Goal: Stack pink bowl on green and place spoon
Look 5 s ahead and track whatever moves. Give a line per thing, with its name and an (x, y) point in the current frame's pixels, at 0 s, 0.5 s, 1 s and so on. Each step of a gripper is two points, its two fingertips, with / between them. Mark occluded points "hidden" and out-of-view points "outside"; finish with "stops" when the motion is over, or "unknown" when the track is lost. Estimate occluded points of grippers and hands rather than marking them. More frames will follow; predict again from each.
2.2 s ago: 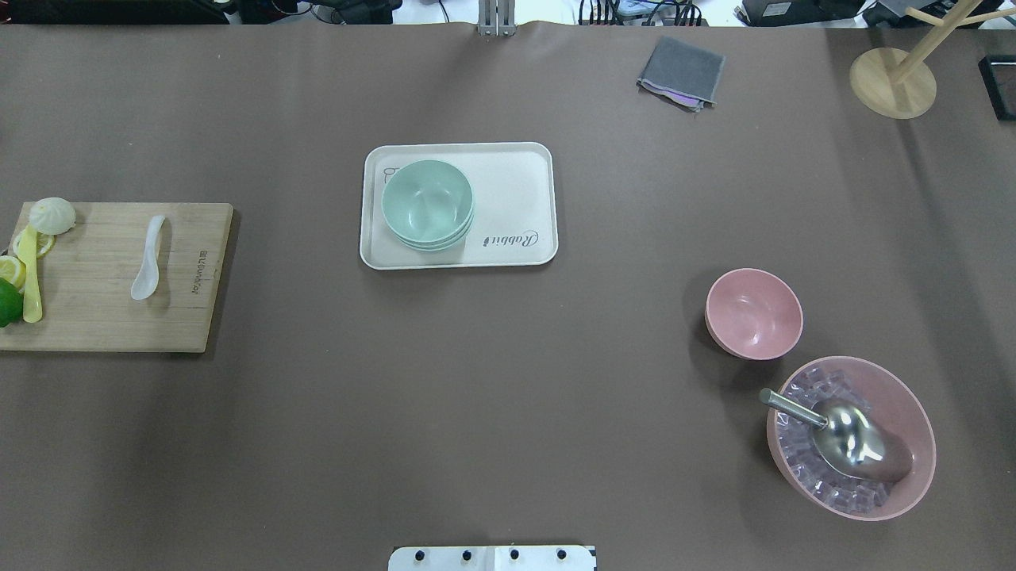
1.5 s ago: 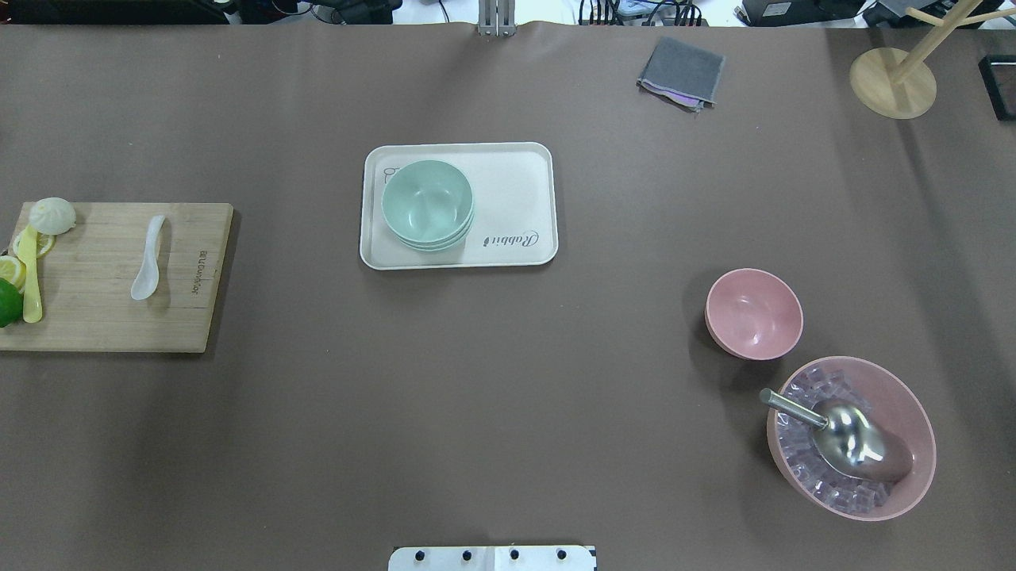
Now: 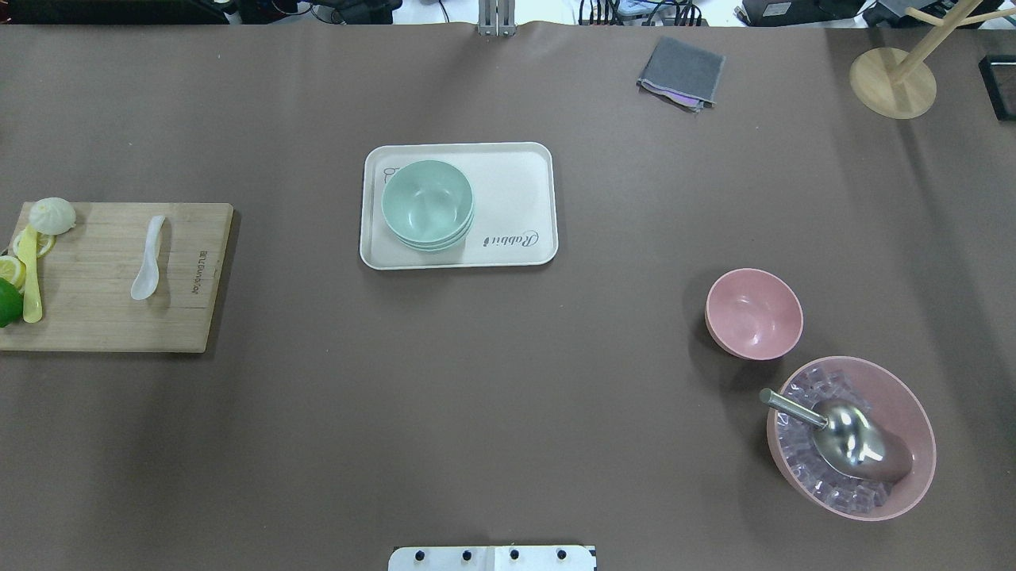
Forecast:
small pink bowl: (754, 314) (754, 314) (754, 314) (754, 314) (754, 314) (754, 314) (754, 314) (754, 314) (749, 305) (742, 293) (728, 248)
robot's left gripper: outside outside outside outside/(25, 152) (7, 160)/(72, 168) (35, 170)/(100, 176) (46, 174)/(110, 180) stops
robot's right gripper: outside outside outside outside outside (925, 175)/(981, 170) (822, 219)/(873, 212) (763, 271)/(808, 259) (761, 286)/(800, 276) (774, 283)/(776, 282) (767, 242)/(769, 242)

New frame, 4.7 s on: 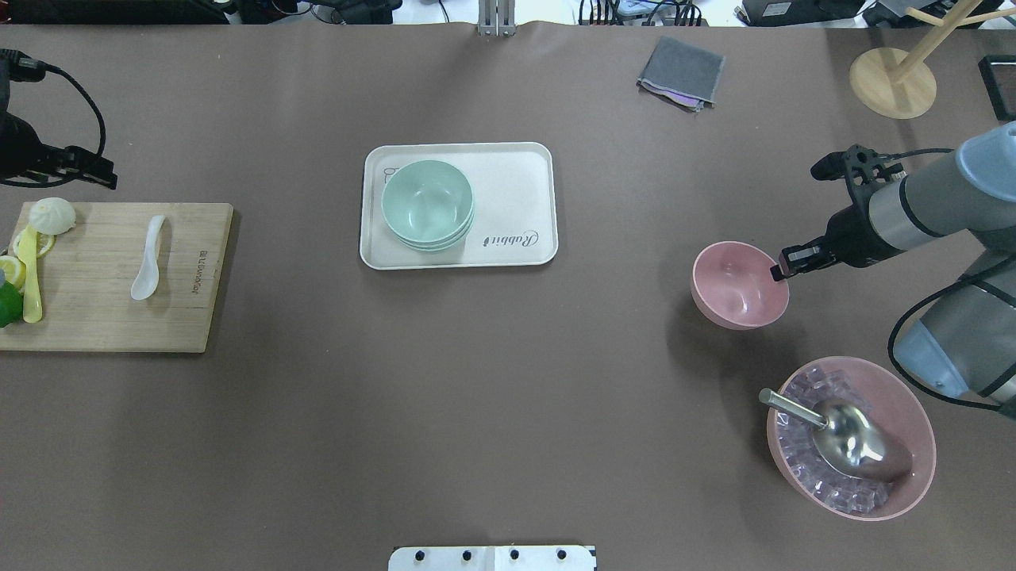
small pink bowl: (740, 285) (720, 229) (701, 194) (693, 180) (687, 171) (687, 171) (686, 170) (686, 170) (684, 170) (679, 160) (631, 132)
white soup spoon: (148, 262) (148, 262) (148, 262) (148, 262) (148, 262) (148, 262) (148, 262) (147, 262) (145, 262) (160, 249) (218, 189)
robot's left gripper: (47, 177)/(111, 183) (64, 189)/(127, 193) (117, 218)/(175, 222) (130, 222)/(175, 226) (132, 224)/(172, 227) (135, 230)/(166, 232) (146, 236)/(166, 237) (146, 237)/(166, 239) (150, 239)/(160, 240) (161, 228)/(172, 229) (219, 163)/(230, 161)
robot's right gripper: (773, 273)/(775, 273) (755, 225)/(757, 225) (737, 192)/(739, 192) (726, 174)/(728, 174) (725, 172)/(727, 172) (724, 171)/(726, 171) (724, 171)/(726, 172) (724, 171)/(726, 172) (723, 171)/(726, 171) (724, 165)/(726, 165) (674, 140)/(677, 141)

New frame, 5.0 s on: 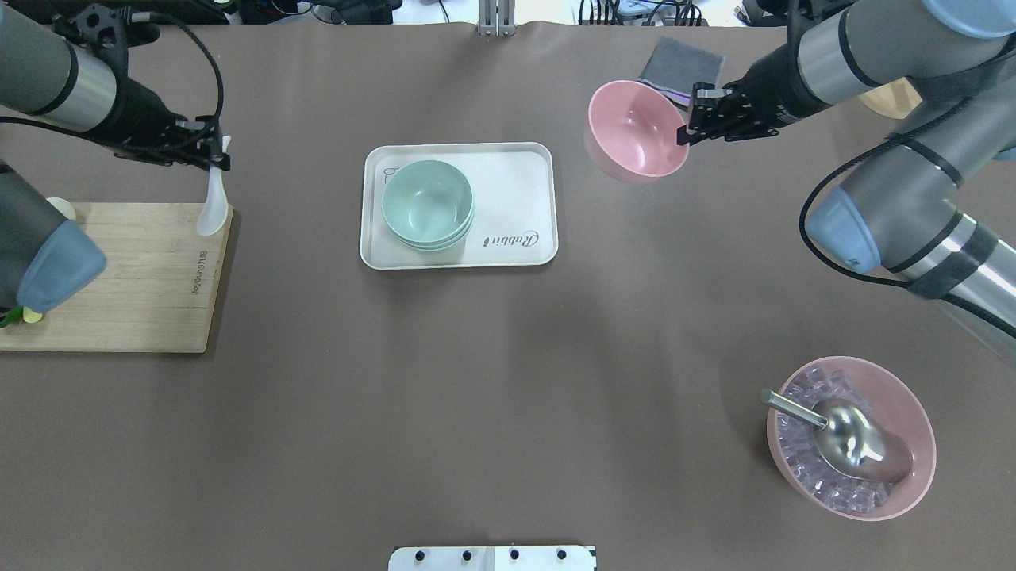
small pink bowl: (637, 132) (536, 135) (443, 149) (426, 172) (423, 187) (426, 198) stops
white soup spoon: (214, 192) (277, 146) (283, 138) (284, 136) (295, 134) (311, 132) (373, 154) (415, 179) (420, 192) stops
robot's left gripper: (214, 167)/(226, 166) (270, 117)/(280, 111) (272, 109)/(282, 104) (273, 107)/(283, 102) (273, 108)/(283, 103) (303, 106)/(313, 100) (383, 128)/(392, 122) (394, 147)/(405, 140) (356, 186)/(410, 161) (228, 149)/(297, 143) (25, 87)/(103, 101)
robot's right gripper: (679, 141)/(681, 141) (581, 145)/(583, 146) (492, 165)/(495, 166) (470, 187)/(472, 188) (461, 195)/(479, 202) (458, 175)/(511, 195) (522, 157)/(578, 177) (572, 148)/(628, 164) (629, 146)/(684, 156) (768, 156)/(820, 156) (951, 167)/(1003, 160)

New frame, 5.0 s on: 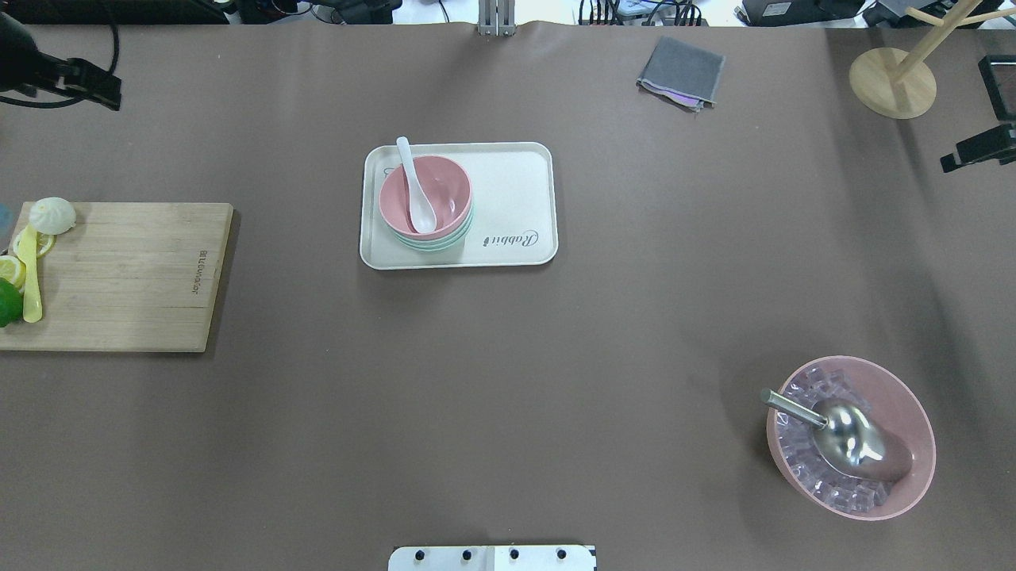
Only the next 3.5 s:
robot's left gripper: (35, 89)/(113, 102) outside outside outside outside outside outside outside
robot's right gripper: (944, 167)/(997, 159) outside outside outside outside outside stops

